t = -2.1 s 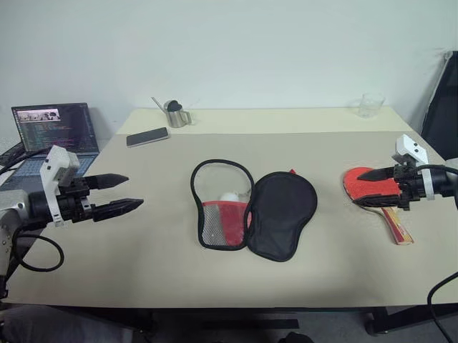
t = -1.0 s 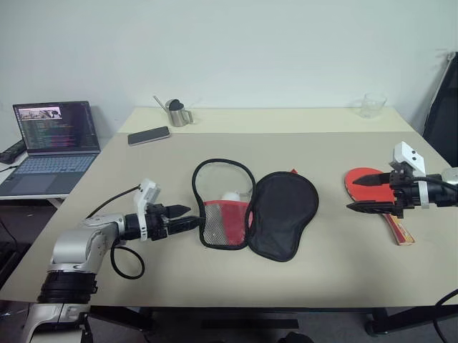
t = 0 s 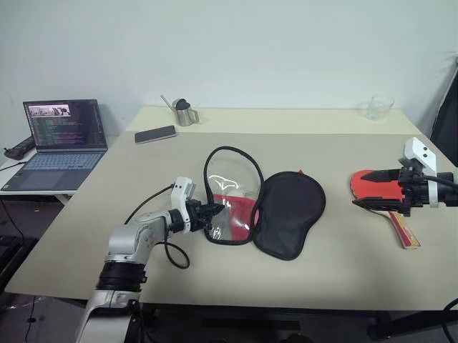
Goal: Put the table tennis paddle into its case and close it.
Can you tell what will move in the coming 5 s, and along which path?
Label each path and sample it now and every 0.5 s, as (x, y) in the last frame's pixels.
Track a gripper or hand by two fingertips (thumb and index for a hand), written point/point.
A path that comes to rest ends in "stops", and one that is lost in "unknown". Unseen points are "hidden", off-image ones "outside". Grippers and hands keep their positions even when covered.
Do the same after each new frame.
red and black paddle case: (263, 205) (256, 179) (250, 171) (261, 166) (264, 166) (259, 169) (260, 169) (259, 169) (255, 170) (249, 171) (246, 171)
red table tennis paddle: (382, 202) (383, 202) (384, 202) (385, 203) (383, 202) (381, 201) (383, 202) (382, 201) (377, 199) (360, 190) (314, 163)
white and yellow plush zipper charm: (235, 199) (235, 181) (233, 174) (234, 170) (233, 167) (233, 166) (235, 166) (234, 167) (231, 168) (225, 170) (223, 169)
left gripper: (221, 207)/(225, 207) (224, 184)/(228, 183) (223, 178)/(227, 177) (232, 172)/(236, 171) (237, 173)/(241, 172) (235, 181)/(239, 181) (210, 185)/(223, 201) (220, 169)/(229, 190) (223, 168)/(232, 189) (217, 169)/(228, 189) (197, 168)/(211, 187)
right gripper: (360, 178)/(351, 202) (356, 179)/(348, 203) (348, 179)/(341, 203) (344, 179)/(338, 202) (342, 179)/(336, 202) (341, 179)/(335, 202) (369, 179)/(351, 194) (395, 185)/(371, 208) (396, 209)/(372, 216) (370, 202)/(362, 205) (324, 177)/(317, 179)

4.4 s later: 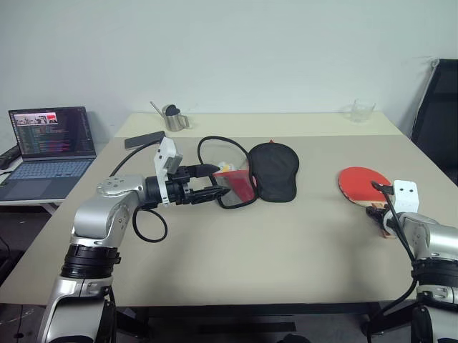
red and black paddle case: (249, 171) (247, 171) (245, 170) (239, 169) (238, 169) (238, 169) (239, 169) (243, 169) (239, 169) (248, 169) (246, 169)
red table tennis paddle: (369, 196) (323, 168) (278, 141) (266, 156) (265, 160) (262, 164) (262, 164) (267, 164) (263, 164) (272, 165) (270, 164)
white and yellow plush zipper charm: (225, 170) (223, 169) (221, 169) (216, 167) (215, 167) (214, 168) (215, 168) (220, 167) (216, 168) (225, 166) (223, 167)
left gripper: (220, 169)/(231, 189) (201, 168)/(214, 187) (182, 167)/(197, 185) (182, 173)/(198, 191) (184, 173)/(200, 192) (186, 173)/(202, 192) (185, 173)/(202, 191) (174, 171)/(193, 185) (175, 175)/(193, 186) (171, 182)/(193, 186) (192, 184)/(202, 185)
right gripper: (379, 207)/(371, 210) (333, 182)/(326, 184) (288, 156)/(281, 159) (275, 172)/(267, 174) (272, 178)/(264, 179) (271, 181)/(262, 182) (280, 173)/(254, 176) (290, 146)/(266, 152) (302, 160)/(293, 179) (297, 156)/(288, 179) (292, 158)/(285, 183)

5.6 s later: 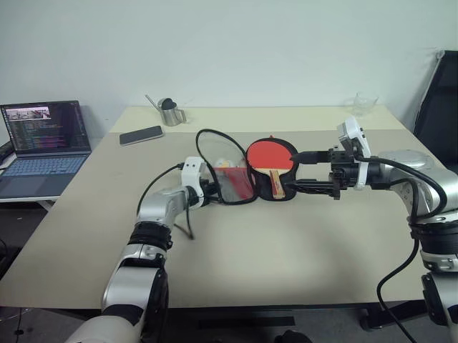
red and black paddle case: (248, 167) (278, 168) (273, 166) (270, 166) (268, 166) (264, 166) (261, 166) (261, 166) (262, 181) (263, 206) (261, 230)
red table tennis paddle: (270, 164) (276, 165) (272, 165) (270, 165) (268, 165) (264, 165) (260, 166) (260, 166) (262, 180) (264, 205) (261, 227)
white and yellow plush zipper charm: (224, 166) (228, 167) (224, 167) (223, 167) (222, 167) (218, 168) (215, 169) (215, 169) (218, 168) (224, 170) (227, 183)
left gripper: (216, 187)/(222, 186) (276, 157)/(279, 177) (258, 162)/(260, 181) (205, 163)/(208, 166) (199, 171)/(202, 173) (201, 170)/(204, 172) (203, 169)/(206, 171) (204, 169)/(207, 171) (203, 168)/(205, 171) (203, 168)/(205, 171) (213, 174)/(215, 176)
right gripper: (289, 159)/(283, 184) (301, 153)/(293, 177) (306, 148)/(294, 161) (293, 164)/(295, 169) (286, 174)/(289, 180) (276, 175)/(282, 185) (269, 177)/(276, 189) (273, 184)/(276, 190) (276, 196)/(280, 205) (280, 215)/(286, 232) (278, 238)/(285, 262)

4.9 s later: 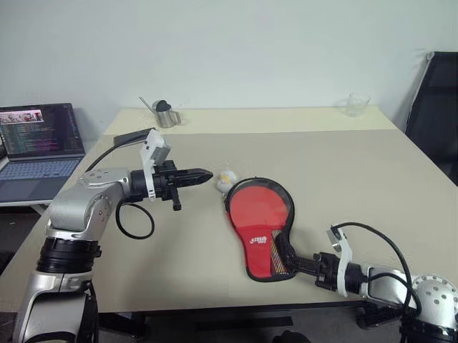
red and black paddle case: (262, 227) (259, 240) (260, 242) (258, 242) (260, 242) (260, 242) (261, 243) (263, 243) (263, 243) (265, 243) (267, 245)
red table tennis paddle: (262, 225) (259, 237) (260, 237) (258, 237) (260, 237) (260, 237) (261, 238) (263, 238) (263, 238) (265, 239) (267, 241)
white and yellow plush zipper charm: (228, 182) (227, 188) (227, 188) (224, 189) (227, 188) (227, 188) (229, 188) (232, 182) (233, 169) (241, 163) (262, 166)
left gripper: (211, 173)/(213, 175) (218, 176)/(220, 178) (219, 177)/(221, 179) (209, 164)/(211, 166) (216, 170)/(218, 172) (224, 180)/(227, 182) (230, 188)/(234, 191) (234, 185)/(238, 189) (234, 170)/(239, 174) (240, 162)/(246, 166) (259, 165)/(265, 170)
right gripper: (278, 236)/(286, 259) (275, 249)/(282, 274) (276, 256)/(284, 270) (326, 207)/(308, 215) (273, 203)/(254, 218) (250, 202)/(232, 220) (251, 203)/(233, 221) (253, 205)/(235, 222) (255, 207)/(236, 225) (258, 210)/(240, 229) (266, 217)/(246, 236)

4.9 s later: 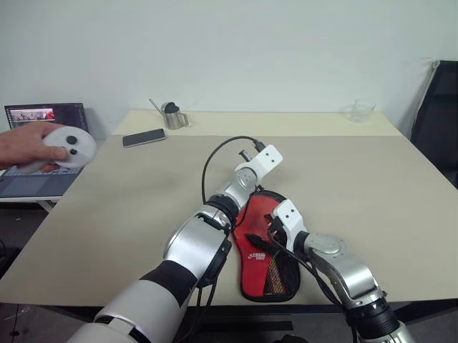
white and yellow plush zipper charm: (256, 164) (286, 174) (288, 182) (293, 189) (287, 184) (281, 184) (279, 184) (280, 184) (282, 184) (283, 183) (299, 181)
white handheld controller: (63, 149) (114, 181) (100, 210) (78, 234) hidden hidden hidden hidden hidden (2, 256) hidden
left gripper: (253, 164)/(260, 168) (283, 171)/(287, 177) (286, 178)/(290, 184) (291, 182)/(294, 194) (287, 170)/(286, 195) (266, 162)/(270, 191) (250, 176)/(262, 202) (253, 200)/(271, 221) (256, 206)/(275, 225) (259, 207)/(277, 226) (260, 205)/(278, 223)
right gripper: (265, 216)/(245, 235) (271, 222)/(250, 242) (270, 222)/(249, 241) (269, 219)/(248, 238) (279, 209)/(259, 228) (291, 208)/(281, 232) (299, 191)/(288, 209) (293, 172)/(275, 177) (290, 172)/(273, 176) (287, 178)/(275, 183) (298, 176)/(291, 186)
human hand: (66, 154)/(72, 129) (114, 200)/(136, 169) (95, 232)/(134, 195) (63, 257)/(125, 213) outside outside outside outside outside (31, 265)/(16, 259) outside

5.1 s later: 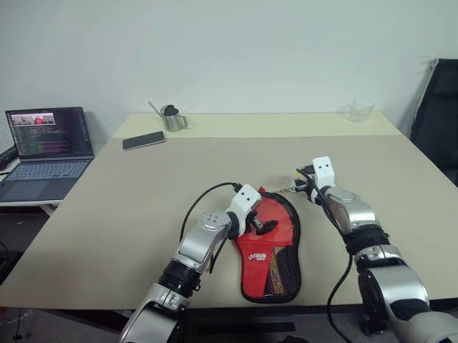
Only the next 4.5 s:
red and black paddle case: (267, 246) (274, 247) (281, 252) (286, 257) (286, 259) (285, 259) (284, 259) (280, 258) (274, 255) (276, 255)
red table tennis paddle: (266, 241) (273, 242) (280, 247) (286, 253) (285, 255) (284, 255) (283, 255) (279, 253) (274, 250) (275, 249)
white and yellow plush zipper charm: (303, 180) (323, 200) (337, 237) (348, 277) (344, 296) (340, 312) (335, 327) (314, 331) (297, 333) (293, 335)
left gripper: (260, 204)/(278, 222) (270, 204)/(288, 223) (280, 207)/(297, 227) (290, 211)/(307, 232) (290, 211)/(307, 231) (288, 210)/(305, 231) (287, 210)/(304, 231) (280, 200)/(294, 220) (236, 185)/(245, 210) (185, 188)/(192, 216)
right gripper: (301, 176)/(295, 186) (323, 196)/(317, 201) (339, 234)/(333, 241) (352, 274)/(345, 285) (349, 292)/(341, 305) (345, 305)/(338, 322) (342, 319)/(334, 338) (334, 275)/(338, 308) (353, 208)/(348, 235) (366, 184)/(362, 206)

